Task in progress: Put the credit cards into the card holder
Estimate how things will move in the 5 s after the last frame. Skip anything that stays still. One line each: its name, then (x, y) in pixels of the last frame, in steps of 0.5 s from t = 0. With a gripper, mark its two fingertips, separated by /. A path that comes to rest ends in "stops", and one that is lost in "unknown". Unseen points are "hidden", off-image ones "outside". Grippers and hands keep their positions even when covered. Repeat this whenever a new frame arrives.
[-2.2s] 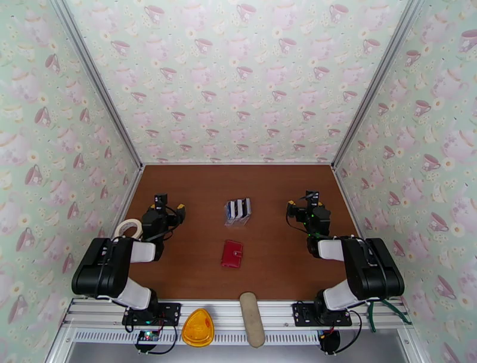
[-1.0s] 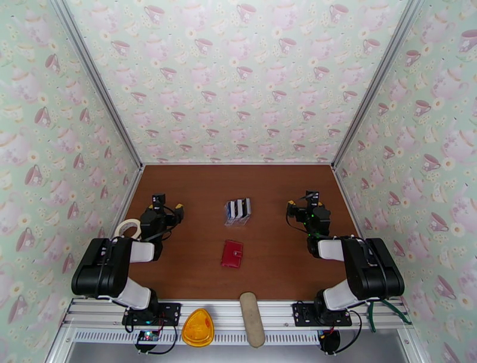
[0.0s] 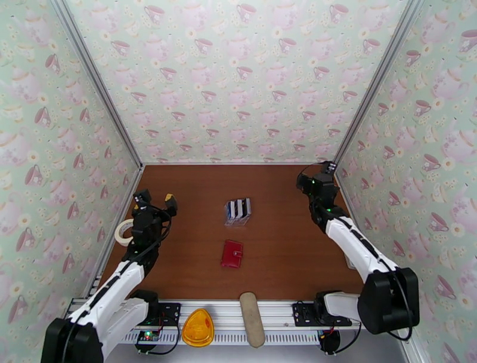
left gripper: (136, 203)/(169, 195) (171, 213)/(196, 212) (202, 240)/(212, 244) (214, 254)/(218, 258) (218, 255)/(221, 260) (223, 257)/(223, 261) (225, 256)/(225, 260) (226, 254)/(226, 257) stops
right gripper: (300, 181)/(332, 184) (271, 207)/(297, 206) (238, 233)/(255, 230) (227, 245)/(238, 242) (228, 250)/(237, 246) (230, 254)/(237, 250) (231, 253)/(236, 249) (233, 250)/(236, 246) (236, 245)/(238, 241) (243, 245)/(244, 241) (248, 247)/(249, 244)

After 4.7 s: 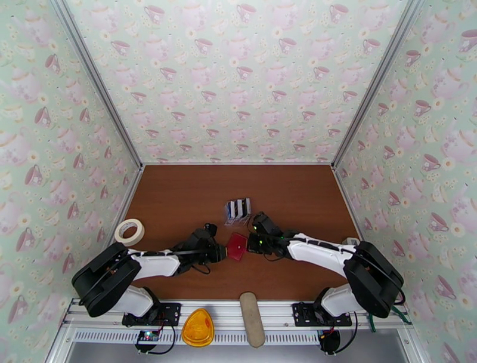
left gripper: (227, 250)/(227, 253) (227, 250)/(227, 253) (227, 250)/(227, 253) (228, 249)/(228, 252) (229, 248)/(229, 251) (230, 247)/(230, 250) (230, 248)/(230, 251) (230, 246)/(230, 249) (229, 244)/(229, 247) (227, 242)/(227, 245) (225, 240)/(225, 243)
right gripper: (247, 246)/(247, 243) (249, 248)/(249, 244) (251, 249)/(251, 245) (253, 248)/(254, 244) (255, 244)/(256, 241) (247, 239)/(247, 235) (241, 244)/(242, 240) (241, 246)/(242, 241) (239, 244)/(239, 240) (236, 242)/(236, 238) (233, 239)/(233, 235)

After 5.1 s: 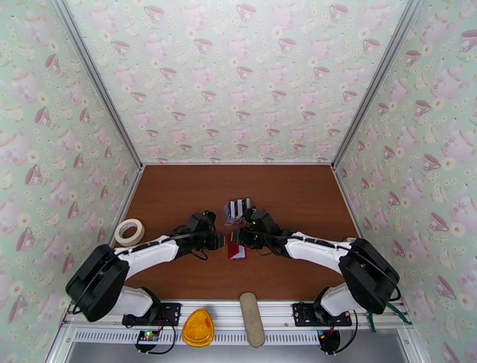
left gripper: (224, 239)/(224, 242) (224, 246)/(224, 249) (223, 247)/(223, 250) (222, 248)/(222, 251) (223, 253)/(223, 256) (223, 253)/(223, 256) (223, 252)/(223, 255) (224, 252)/(224, 255) (225, 252)/(225, 255) stops
right gripper: (232, 238)/(232, 235) (224, 236)/(225, 232) (219, 236)/(220, 233) (220, 239)/(221, 235) (224, 240)/(224, 236) (227, 241)/(227, 237) (230, 239)/(231, 235) (235, 241)/(236, 237) (235, 242)/(236, 239) (231, 242)/(232, 238) (226, 241)/(227, 238)

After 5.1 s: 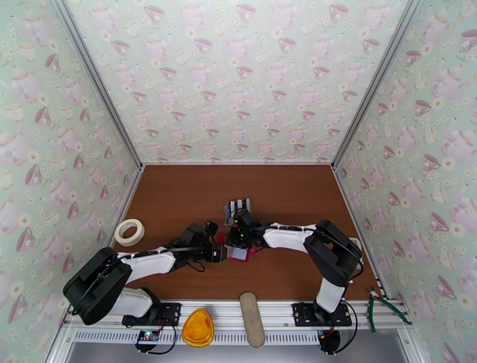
left gripper: (228, 252)/(228, 255) (225, 252)/(225, 255) (224, 252)/(224, 255) (224, 253)/(224, 256) (224, 248)/(224, 251) (223, 234)/(223, 237) (223, 221)/(224, 225) (225, 213)/(227, 219) stops
right gripper: (225, 241)/(226, 238) (224, 239)/(225, 235) (225, 236)/(226, 232) (225, 240)/(226, 236) (224, 241)/(225, 238) (225, 237)/(225, 234) (230, 229)/(231, 225) (241, 215)/(243, 211) (245, 207)/(247, 203) (243, 208)/(246, 205) (241, 210)/(244, 207)

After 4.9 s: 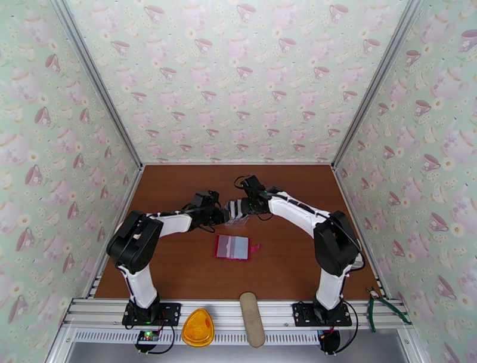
right gripper: (241, 209)/(244, 206) (240, 211)/(243, 208) (240, 211)/(243, 208) (241, 209)/(244, 206) (240, 208)/(243, 205) (238, 208)/(241, 205) (238, 207)/(241, 205) (239, 204)/(241, 202) (239, 203)/(241, 202) (241, 198)/(243, 196) (246, 200)/(247, 197)

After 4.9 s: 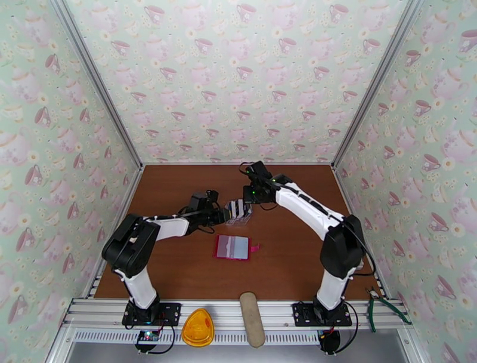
black credit card: (246, 196) (246, 214) (238, 229) (233, 241) (235, 244) stops
left gripper: (229, 211)/(230, 217) (227, 210)/(227, 214) (220, 229)/(220, 233) (215, 244)/(215, 248) (216, 246)/(216, 250) stops
right gripper: (245, 197)/(247, 194) (247, 210)/(247, 207) (241, 227)/(241, 224) (237, 241)/(238, 238) (238, 244)/(239, 241) (239, 245)/(240, 242) (239, 245)/(240, 242) (238, 245)/(238, 242) stops

